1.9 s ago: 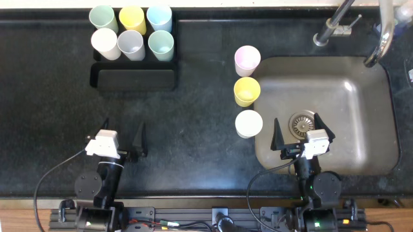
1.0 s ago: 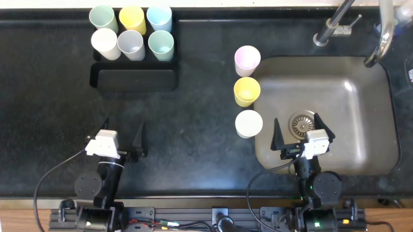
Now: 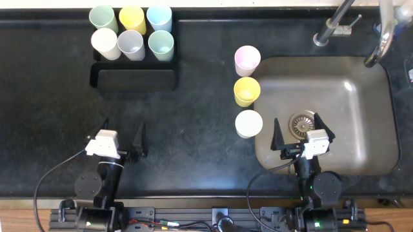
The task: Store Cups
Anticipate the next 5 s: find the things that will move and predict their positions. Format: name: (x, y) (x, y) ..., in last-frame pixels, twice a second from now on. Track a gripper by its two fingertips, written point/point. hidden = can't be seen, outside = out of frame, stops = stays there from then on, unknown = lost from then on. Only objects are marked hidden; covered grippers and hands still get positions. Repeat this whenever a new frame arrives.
pink cup: (247, 61) (247, 61) (247, 61) (247, 61) (247, 61) (249, 62) (251, 63) (231, 34) (119, 17) (104, 54) (101, 70)
robot's left gripper: (109, 118)/(142, 123) (91, 98)/(129, 101) (165, 36)/(204, 39) (211, 59)/(244, 60) (216, 62)/(247, 61) (227, 63)/(251, 62) (239, 62)/(239, 62) (229, 50)/(229, 50) (71, 22)/(71, 22) (79, 76)/(79, 76) (86, 73)/(86, 73)

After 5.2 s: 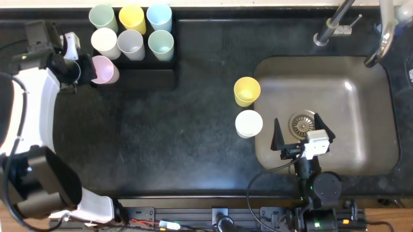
yellow cup: (247, 92) (247, 92) (247, 92) (247, 92) (247, 92) (247, 92) (247, 92) (246, 90) (244, 85) (198, 81) (142, 77)
robot's left gripper: (89, 74)/(89, 74) (90, 73)/(90, 73) (85, 73)/(85, 73) (85, 76)/(89, 75) (64, 66)/(97, 56) (176, 77)/(212, 79) (214, 92)/(246, 95) (222, 92)/(241, 93) (234, 88)/(234, 88) (107, 58)/(107, 58) (113, 87)/(113, 87)

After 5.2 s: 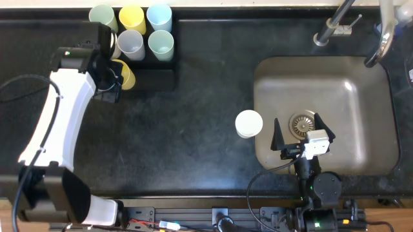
robot's left gripper: (115, 88)/(115, 87) (119, 84)/(119, 83) (121, 83)/(121, 83) (117, 96)/(121, 77) (57, 31)/(90, 12) (83, 100)/(122, 104) (107, 118)/(140, 121) stops

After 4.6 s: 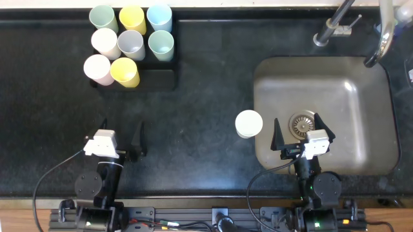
white cup: (248, 124) (248, 124) (248, 124) (248, 122) (247, 120) (245, 115) (210, 58) (180, 54) (163, 67) (164, 71) (163, 76)
robot's right gripper: (279, 120)/(316, 115) (282, 111)/(321, 106) (271, 121)/(306, 116) (260, 127)/(290, 123) (261, 120)/(272, 117) (258, 116)/(259, 116) (232, 44)/(232, 44) (196, 52)/(196, 52) (180, 65)/(180, 65) (179, 69)/(179, 69) (177, 74)/(177, 74)

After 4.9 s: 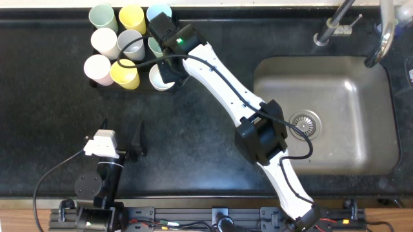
robot's right gripper: (177, 75)/(178, 75) (180, 70)/(180, 70) (180, 67)/(181, 67) (176, 69)/(185, 66) (180, 44)/(213, 30) (265, 58)/(307, 48) (286, 113)/(328, 107) (289, 114)/(330, 112) (281, 118)/(318, 116) stops

